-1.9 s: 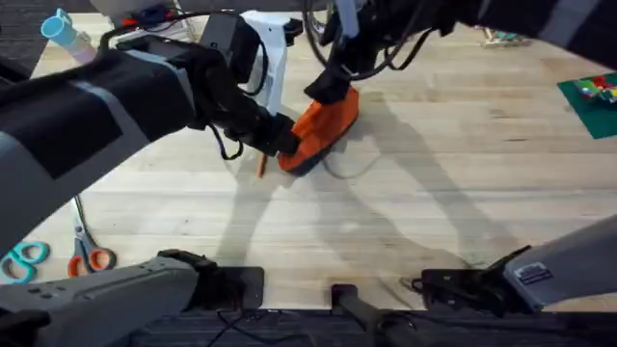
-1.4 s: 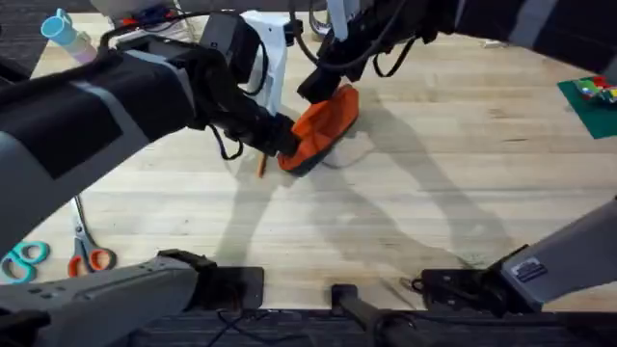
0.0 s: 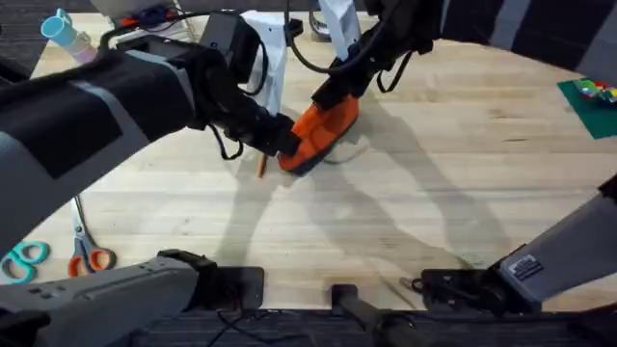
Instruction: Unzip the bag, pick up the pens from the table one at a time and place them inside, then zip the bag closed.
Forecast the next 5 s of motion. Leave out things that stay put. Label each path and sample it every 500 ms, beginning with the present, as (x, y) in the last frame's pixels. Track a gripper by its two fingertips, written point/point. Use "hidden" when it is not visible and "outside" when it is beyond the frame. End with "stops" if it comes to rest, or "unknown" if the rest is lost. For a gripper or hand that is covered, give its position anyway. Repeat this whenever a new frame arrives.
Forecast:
robot's right gripper: (317, 100)/(324, 89) (321, 96)/(321, 96) (322, 93)/(322, 93) (324, 94)/(324, 94) (327, 96)/(327, 96) (318, 101)/(318, 101) (306, 111)/(306, 111) (304, 113)/(304, 113) (306, 113)/(306, 113) (308, 112)/(308, 112) (300, 116)/(300, 116)

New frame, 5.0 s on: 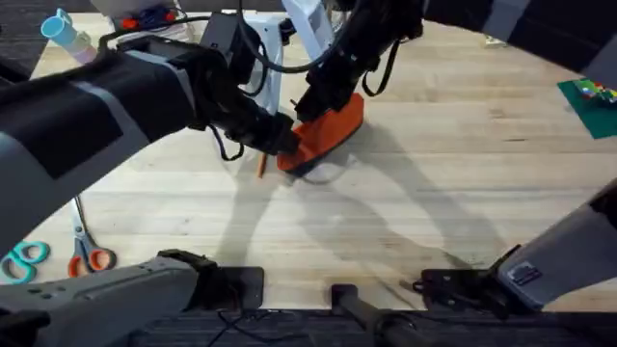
robot's left gripper: (290, 148)/(290, 148) (290, 148)/(290, 148) (290, 148)/(290, 148) (290, 148)/(290, 148) (290, 148)/(290, 148) (289, 149)/(289, 149) (289, 148)/(289, 148) (288, 147)/(288, 147) (268, 139)/(305, 152) (262, 127)/(302, 143) (226, 92)/(282, 119)
robot's right gripper: (300, 116)/(300, 116) (295, 120)/(295, 120) (294, 121)/(294, 121) (294, 121)/(294, 121) (293, 121)/(293, 121) (292, 122)/(319, 94) (299, 124)/(326, 99) (351, 75)/(379, 54) (377, 64)/(404, 44) (379, 66)/(404, 42) (382, 66)/(401, 40)

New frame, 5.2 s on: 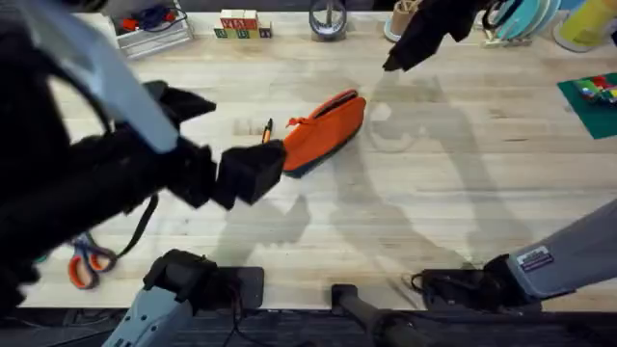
robot's right gripper: (386, 63)/(398, 43) (392, 53)/(392, 53) (381, 62)/(381, 62) (365, 76)/(365, 76) (353, 92)/(353, 92) (347, 102)/(347, 102) (343, 105)/(343, 104) (343, 110)/(342, 106) (350, 127)/(333, 94) stops

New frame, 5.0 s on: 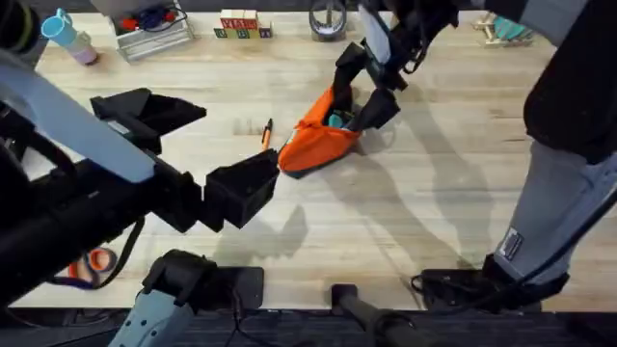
robot's left gripper: (206, 112)/(267, 146) (206, 111)/(267, 145) (178, 107)/(245, 132) (157, 107)/(228, 124) (172, 111)/(237, 127) (172, 114)/(237, 130) (173, 115)/(237, 129) (205, 113)/(257, 123) (233, 128)/(277, 136) (234, 134)/(275, 138) (239, 142)/(271, 147)
robot's right gripper: (348, 126)/(334, 96) (345, 79)/(336, 44) (345, 29)/outside outside (389, 15)/outside (408, 63)/(443, 32) (422, 80)/(458, 47) stops

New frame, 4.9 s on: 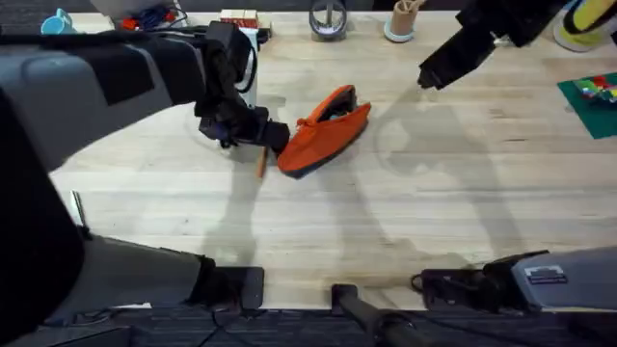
orange pen with black tip: (265, 147) (255, 146) (255, 140) (242, 94) (276, 70) (309, 46) (327, 50) (340, 61) (351, 71) (350, 79) (348, 85)
robot's left gripper: (239, 142)/(274, 147) (255, 144)/(256, 144) (255, 138)/(255, 138) (242, 94)/(242, 94) (271, 59)/(271, 59) (315, 43)/(315, 43) (334, 49)/(334, 49) (344, 63)/(344, 63) (350, 76)/(350, 76) (349, 81)/(349, 81) (348, 85)/(348, 85)

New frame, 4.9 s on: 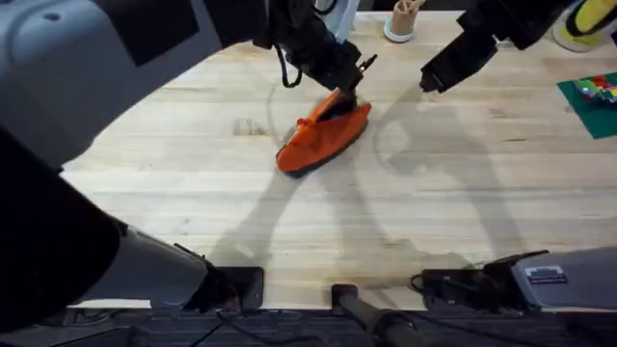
orange pen with black tip: (349, 82) (346, 96) (344, 98) (343, 102) (341, 106) hidden hidden hidden hidden hidden hidden
robot's left gripper: (348, 85)/(348, 85) (347, 94)/(347, 94) (345, 98)/(345, 98) (343, 103)/(343, 103) (342, 105)/(342, 105) (334, 103)/(350, 111) (326, 98)/(361, 117) (312, 79)/(352, 103) (284, 80)/(330, 109) (257, 80)/(309, 112) (224, 106)/(278, 135)

